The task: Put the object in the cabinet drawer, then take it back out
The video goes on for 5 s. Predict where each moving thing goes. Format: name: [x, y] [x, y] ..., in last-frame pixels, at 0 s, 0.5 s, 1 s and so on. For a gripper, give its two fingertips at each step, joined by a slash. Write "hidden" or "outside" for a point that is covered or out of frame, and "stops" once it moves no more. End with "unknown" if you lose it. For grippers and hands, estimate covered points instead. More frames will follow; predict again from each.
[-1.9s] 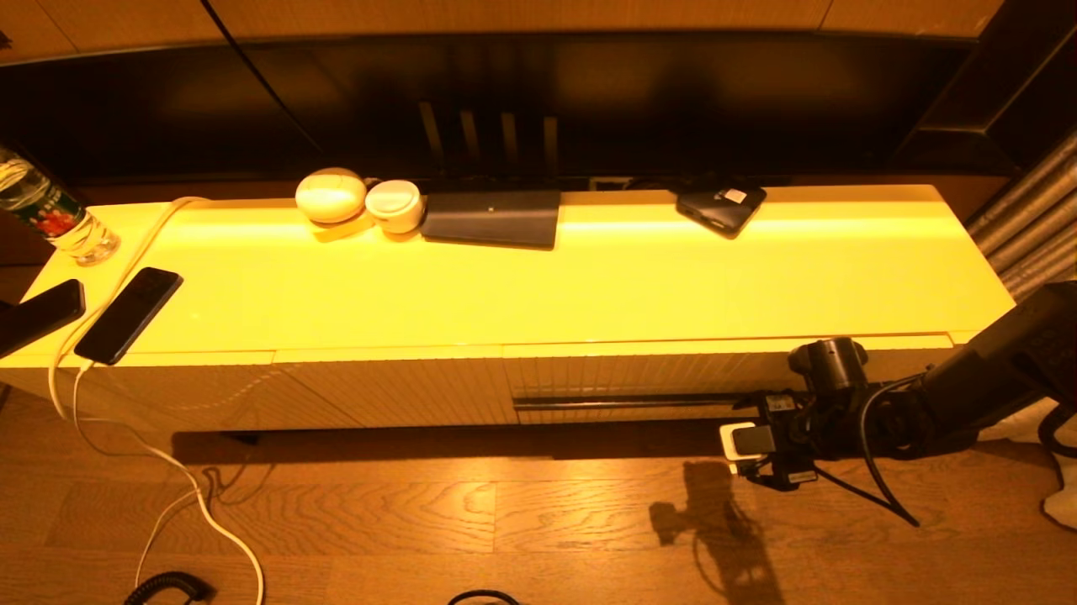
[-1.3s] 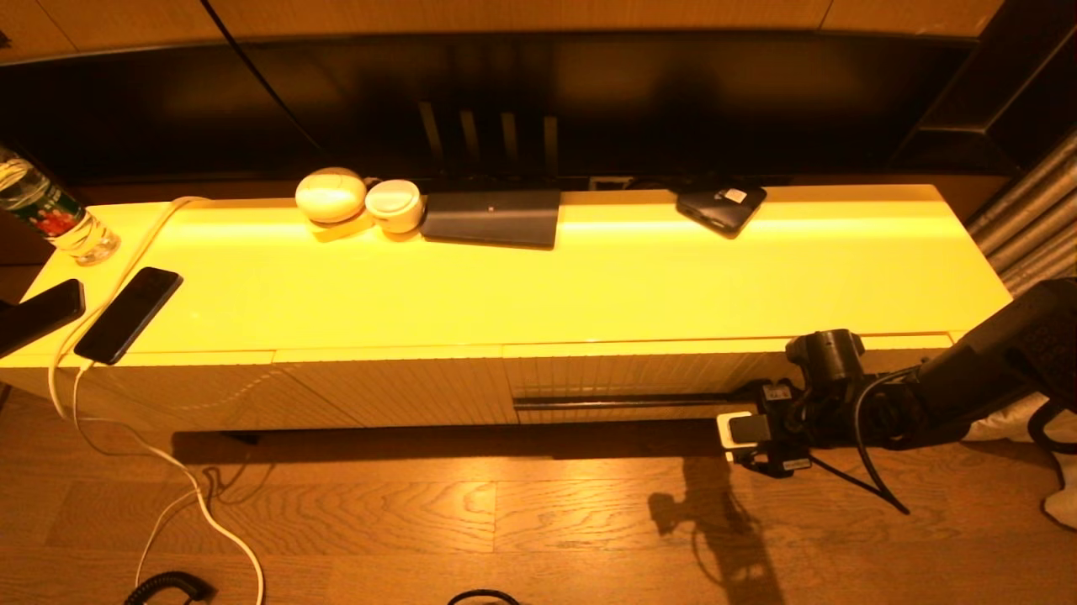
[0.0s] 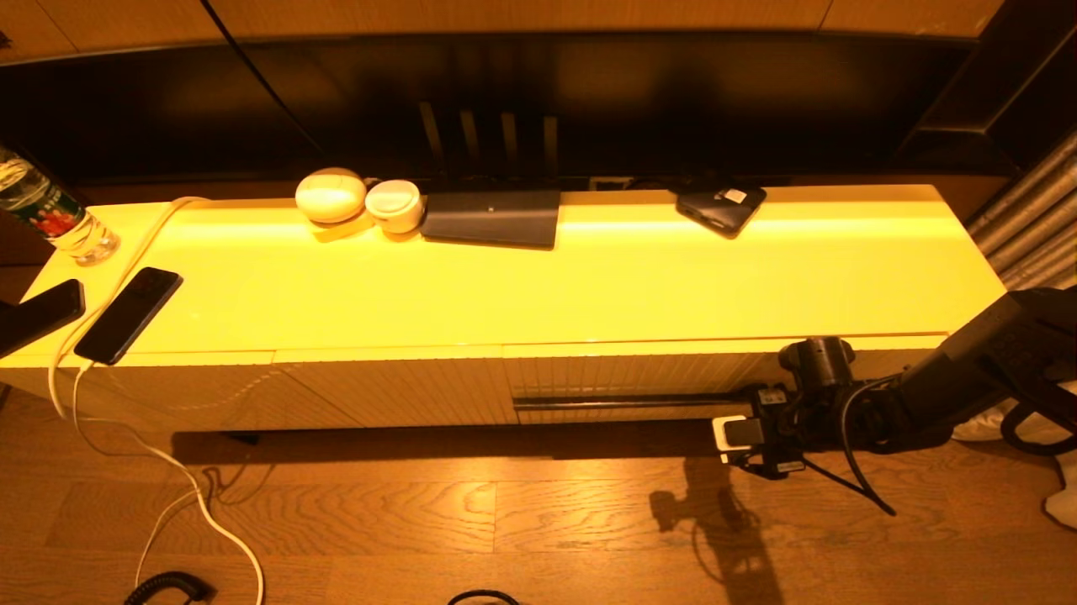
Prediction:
yellow drawer with ribbed front: [717, 336] [720, 353] [725, 371] [730, 388] [732, 397] stops
robot's right gripper: [745, 470]/[732, 404] [753, 509]/[734, 438] [768, 555]/[741, 477] [786, 573]/[754, 489] [876, 587]/[841, 501] [963, 562]/[962, 559] [948, 530]/[948, 527] [844, 444]/[845, 444] [776, 422]/[777, 422] [761, 408]/[763, 408] [762, 420]/[763, 420]

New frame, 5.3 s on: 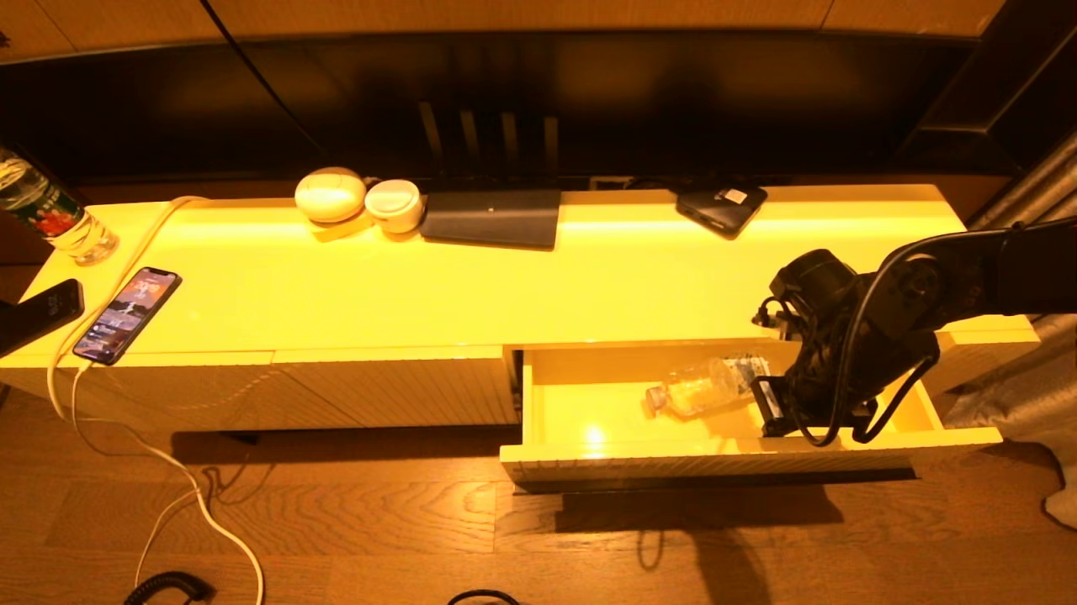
clear plastic bottle with white label: [712, 387] [717, 423] [731, 450] stops
yellow drawer with ribbed front: [734, 405] [738, 429] [740, 440] stops
robot's right gripper: [772, 446]/[773, 446] [792, 489]/[794, 489] [822, 537]/[824, 537] [837, 549]/[839, 548] [916, 558]/[917, 557] [960, 531]/[960, 528] [906, 464]/[906, 461] [810, 423]/[809, 421] [793, 420]/[792, 418] [777, 414]/[777, 412] [769, 404]/[769, 403]

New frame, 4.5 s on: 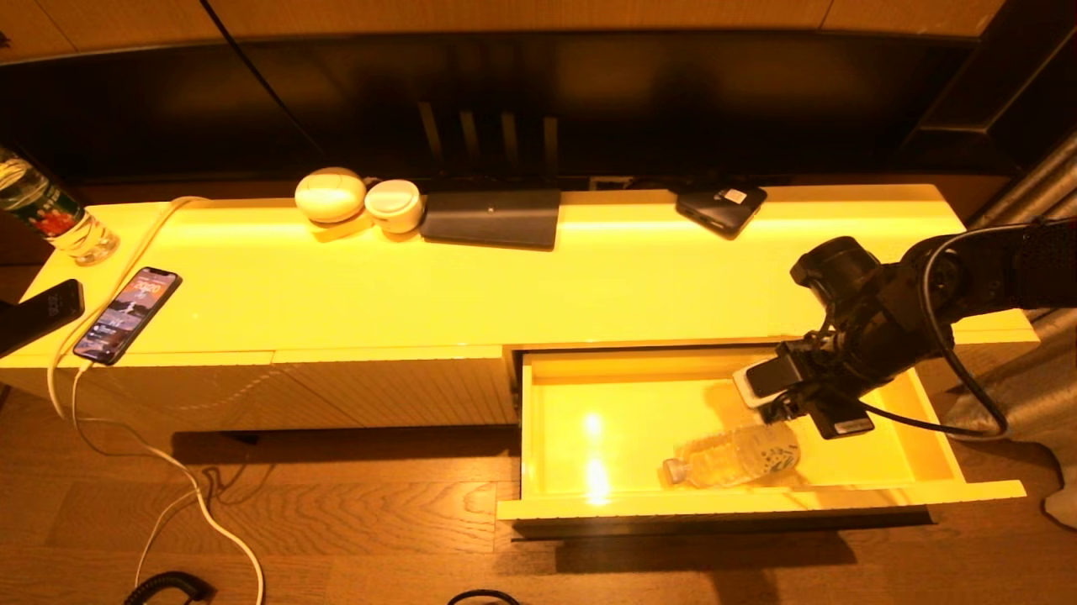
clear plastic bottle with white label: [735, 455] [735, 455] [735, 455] [735, 455] [735, 455] [735, 455] [733, 455] [720, 437] [717, 431] stops
robot's right gripper: [779, 415]/[778, 413] [770, 405]/[769, 403] [766, 408]/[761, 391] [772, 426]/[755, 377] [782, 439]/[759, 376] [781, 445]/[756, 377] [762, 447]/[738, 380] [752, 446]/[730, 380] [746, 445]/[724, 378] [736, 445]/[715, 378] [731, 447]/[710, 381]

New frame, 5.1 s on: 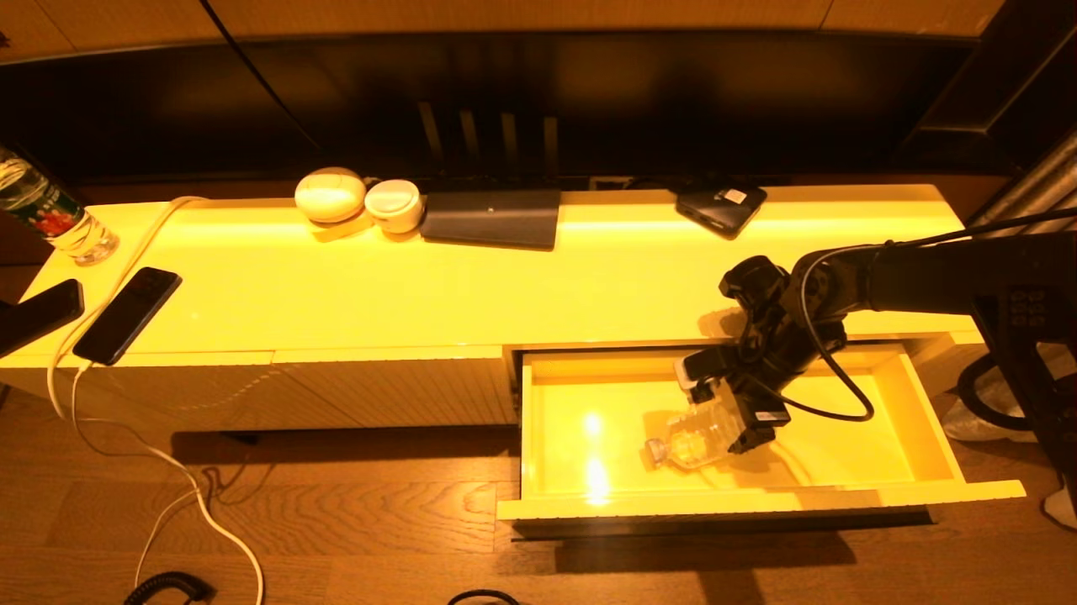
clear plastic bottle with white label: [714, 429] [712, 425] [713, 427] [715, 424] [717, 421] [728, 407] [741, 365] [764, 286] [803, 193] [825, 151] [832, 164]
robot's right gripper: [730, 448]/[709, 382] [725, 453]/[704, 389] [720, 443]/[708, 407] [720, 442]/[709, 411] [726, 435]/[715, 402] [736, 428]/[725, 394] [759, 390]/[756, 351] [750, 314]/[769, 279] [774, 205]/[816, 191] [797, 148]/[846, 146] [797, 175]/[840, 185]

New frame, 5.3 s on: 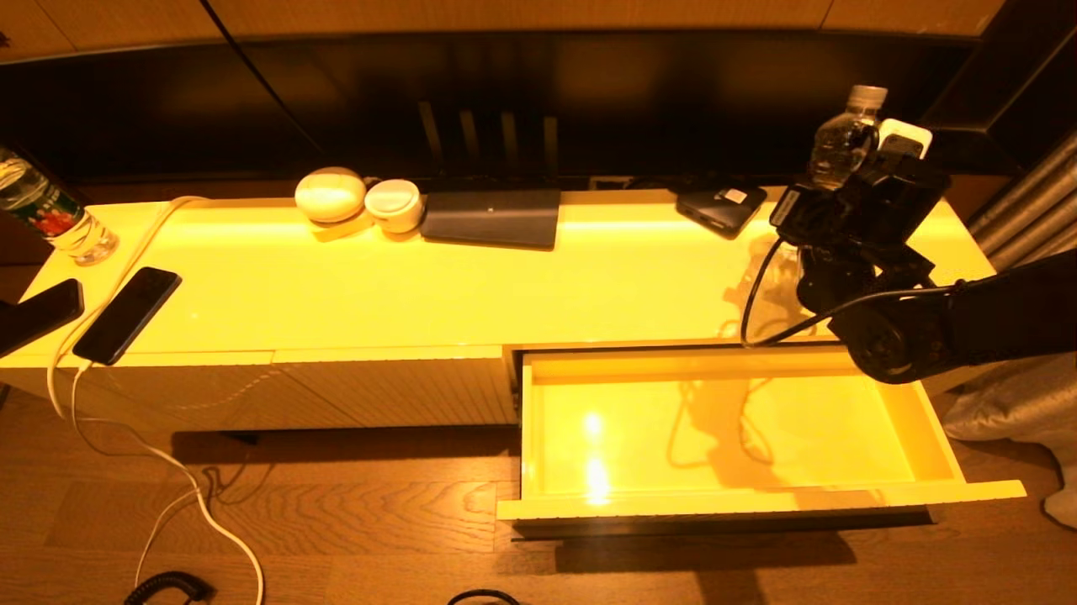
clear plastic bottle with white label: [835, 180] [830, 199] [820, 215] [824, 214] [818, 224] stops
robot's right gripper: [806, 175]/[846, 191] [801, 188]/[840, 205] [791, 213]/[828, 228] [788, 205]/[841, 225] [794, 182]/[865, 209] [832, 122]/[924, 151] [877, 104]/[998, 114] [890, 322]/[939, 307] [873, 537]/[874, 534] outside outside

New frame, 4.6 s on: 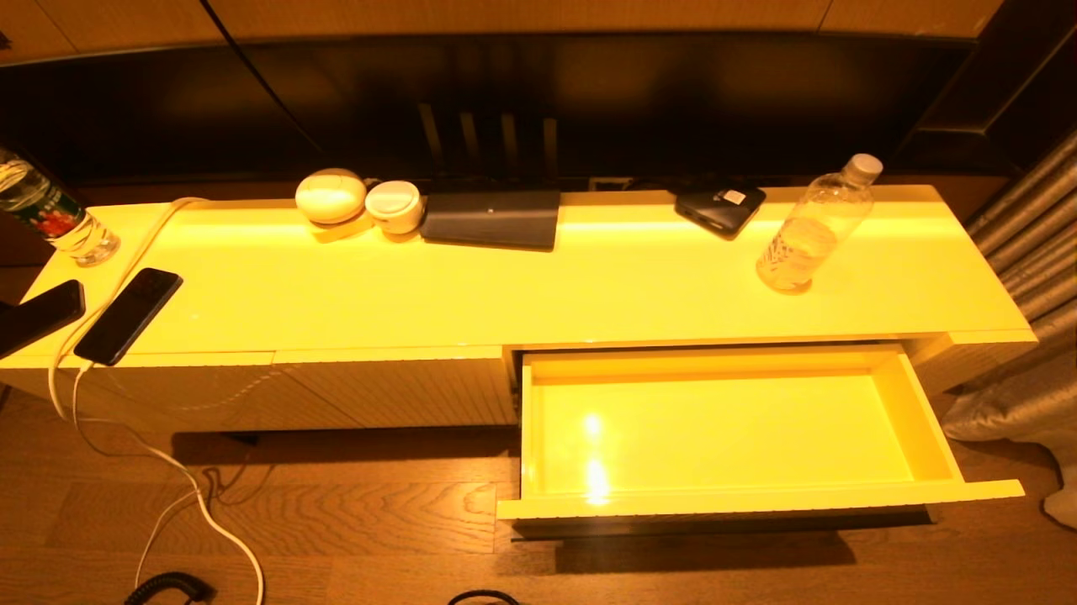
yellow drawer with ribbed front: [740, 440] [740, 440] [740, 440] [740, 440] [740, 437] [736, 422] [732, 396] [727, 371] [722, 351] [718, 339] [717, 336]
robot's right gripper: outside outside outside [790, 571]/[790, 569] [777, 534]/[778, 532] [752, 499]/[752, 498] [732, 463]/[733, 461] [732, 424]/[732, 422] [727, 391]/[727, 389] [719, 372]/[720, 371] [734, 380]/[735, 379]

